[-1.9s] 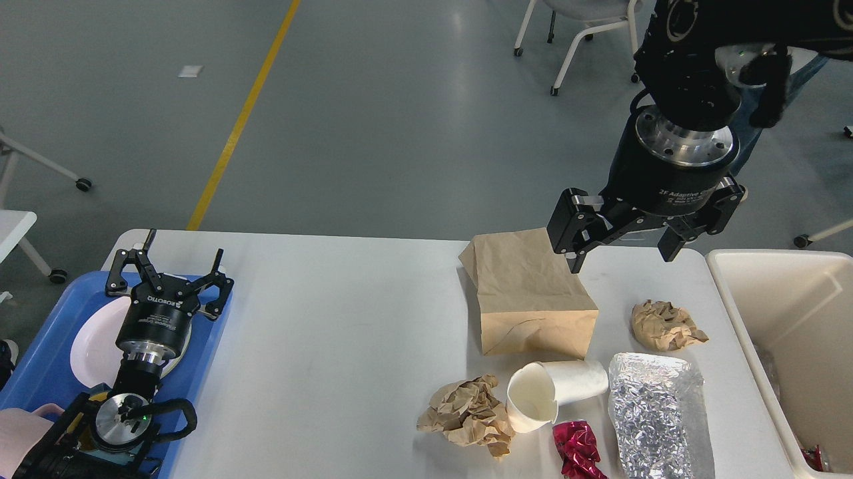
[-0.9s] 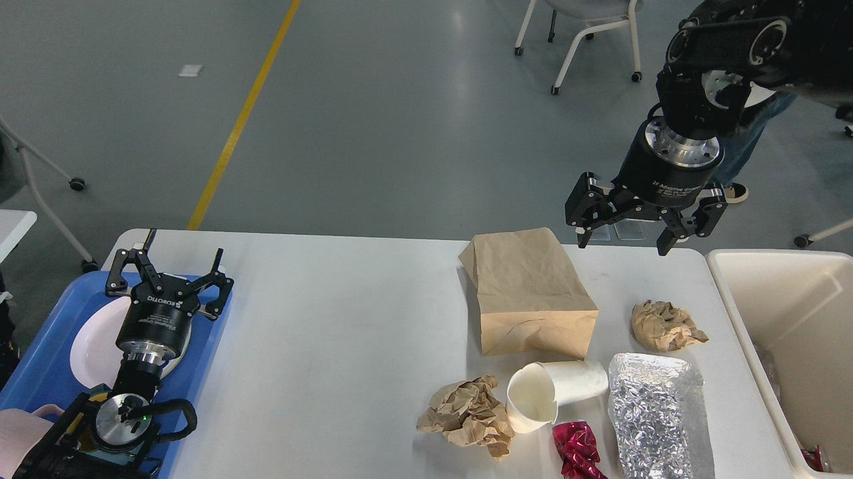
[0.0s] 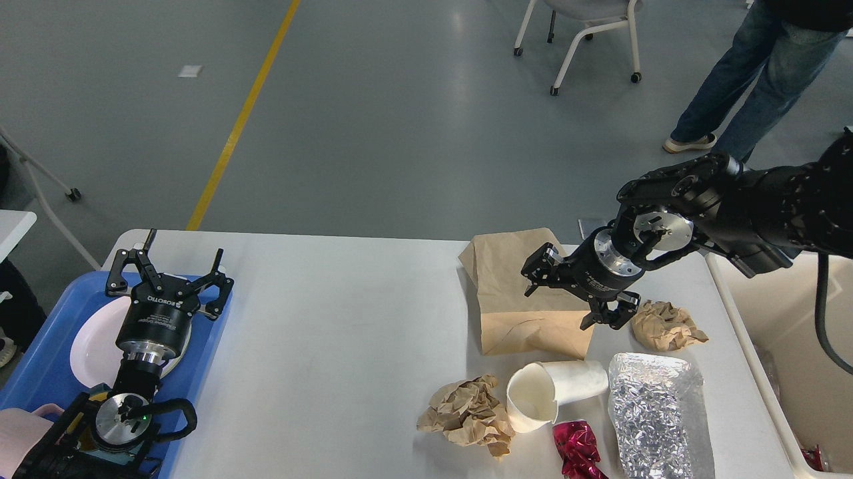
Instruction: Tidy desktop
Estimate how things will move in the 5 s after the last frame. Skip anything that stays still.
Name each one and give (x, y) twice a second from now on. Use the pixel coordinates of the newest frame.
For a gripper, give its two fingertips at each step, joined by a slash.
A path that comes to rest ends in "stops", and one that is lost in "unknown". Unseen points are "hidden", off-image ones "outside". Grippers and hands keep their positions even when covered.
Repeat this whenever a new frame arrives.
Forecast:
brown paper bag: (528, 293) (528, 293) (525, 294) (512, 296) (507, 289) (531, 261) (627, 247) (748, 244) (831, 293) (822, 351) (811, 378)
robot's right gripper: (530, 295)/(582, 323) (522, 292)/(549, 339) (534, 319)/(534, 319) (531, 313)/(531, 313) (527, 302)/(527, 302) (567, 252)/(567, 252) (623, 236)/(623, 236) (804, 225)/(804, 225) outside outside (818, 382)/outside

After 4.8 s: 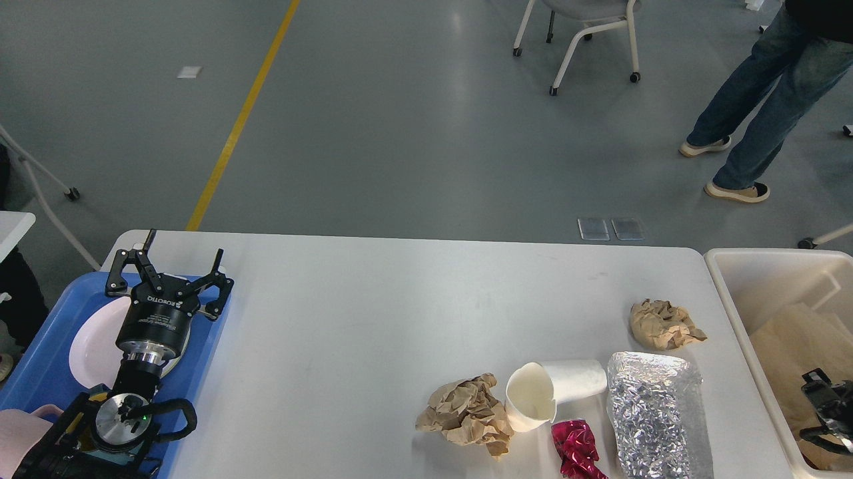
brown paper bag: (812, 374) (809, 387) (805, 400) (804, 407) stops
robot's right gripper: (835, 406)/(845, 417) (801, 367)/(837, 419) (793, 252)/(837, 295) (645, 151)/(710, 156) (597, 193)/(675, 185) (603, 243)/(689, 236) (587, 277)/(667, 278) (674, 365)/(745, 380) (679, 418)/(740, 432) (689, 429)/(734, 437) (701, 446)/(701, 446)

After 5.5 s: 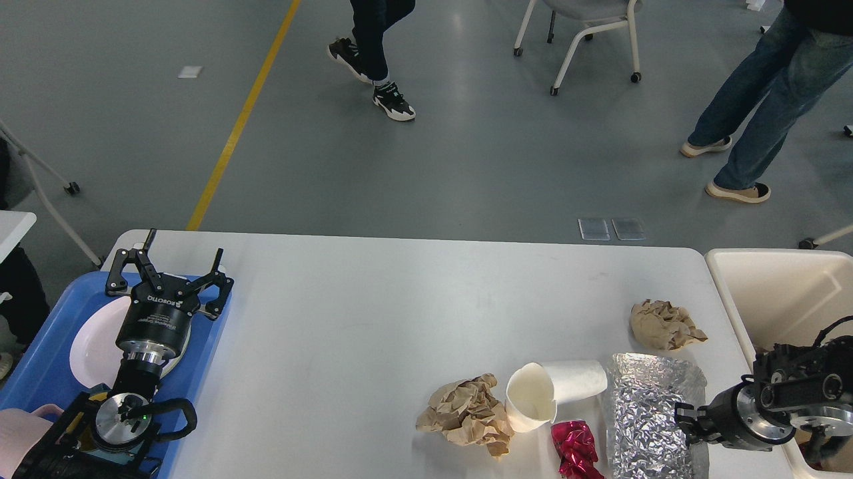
aluminium foil tray: (654, 419) (671, 342) (741, 275) (819, 290) (838, 328) (822, 359) (789, 365) (766, 358) (760, 353) stops
robot's right gripper: (693, 439)/(693, 439) (729, 366)/(729, 366) (777, 291)/(777, 291) outside outside outside outside (769, 276)/(836, 300) (675, 237)/(758, 244) (640, 263)/(723, 268) (642, 271)/(717, 282)

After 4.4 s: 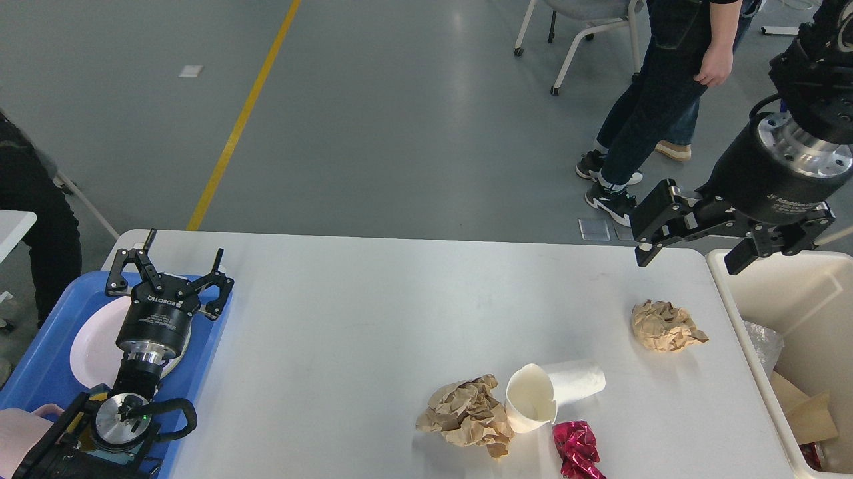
small crumpled brown paper ball: (666, 326) (666, 326) (666, 326) (665, 326) (661, 326) (657, 330) (680, 321) (695, 313) (776, 293) (849, 315) (852, 362)
robot's right gripper: (648, 261)/(732, 265) (635, 266)/(713, 274) (684, 284)/(744, 308) (654, 311)/(692, 352) (642, 306)/(674, 348) (655, 333)/(655, 333) (662, 334)/(662, 334) (708, 309)/(708, 309) (736, 274)/(736, 274) outside outside

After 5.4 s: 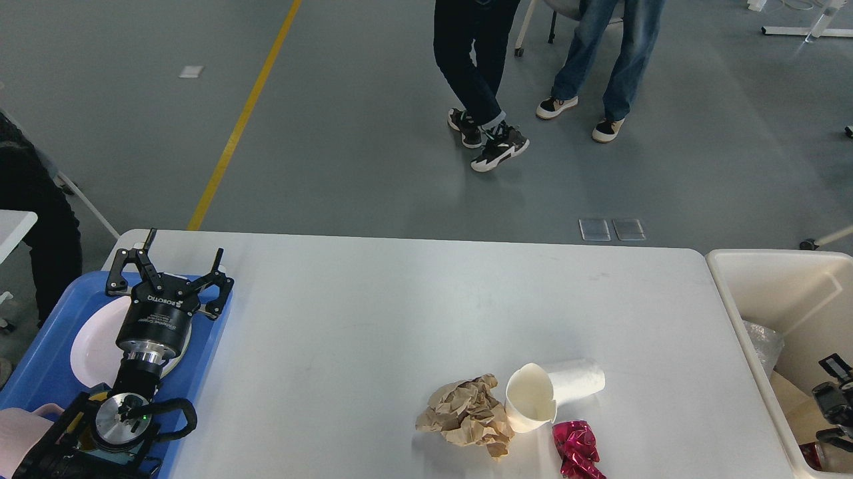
large crumpled brown paper: (468, 415) (468, 415) (468, 415) (468, 415) (468, 415) (468, 415) (468, 416) (467, 421) (470, 430) (470, 407) (506, 338)
white paper cup: (570, 381) (570, 381) (570, 381) (570, 381) (570, 381) (570, 381) (571, 381) (589, 368) (620, 348) (632, 352) (642, 361)
robot's right gripper: (843, 372)/outside (834, 341)/outside (735, 212)/(788, 243) (623, 196)/(695, 200) (588, 246)/(664, 251) (468, 330)/(533, 336) (415, 402)/(474, 411) (433, 403)/(479, 413) (455, 423)/(455, 423) (448, 413)/(448, 413) (531, 272)/(531, 272)

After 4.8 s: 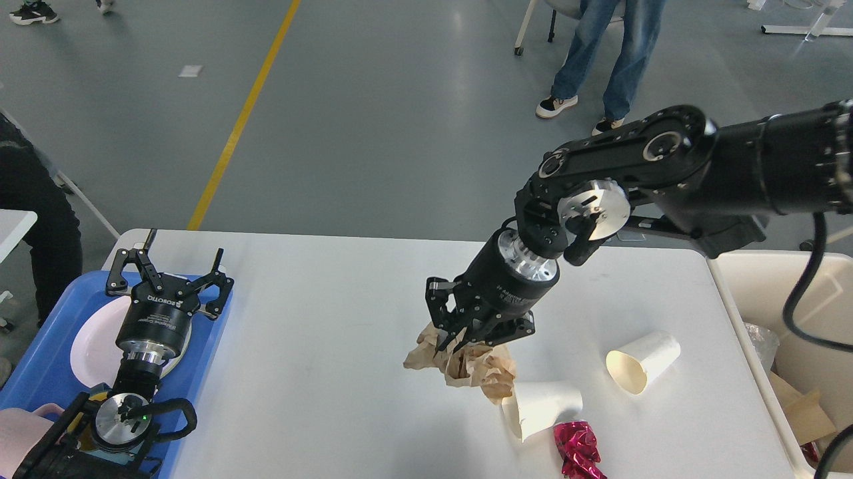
large crumpled brown paper: (462, 361) (580, 300) (697, 240) (830, 286) hidden hidden hidden (804, 415) stops
white paper cup: (642, 362) (642, 361) (641, 359) (629, 346) (629, 345) (633, 351) (639, 358) stops
robot's right gripper: (450, 336)/(450, 336) (677, 239)/(677, 239) (676, 217)/(676, 217) outside (841, 368)/(841, 368) (801, 362)/(852, 404) (794, 337)/(843, 377) (717, 293)/(784, 308) (615, 298)/(693, 299) (658, 271)/(740, 279) (665, 297)/(733, 328)

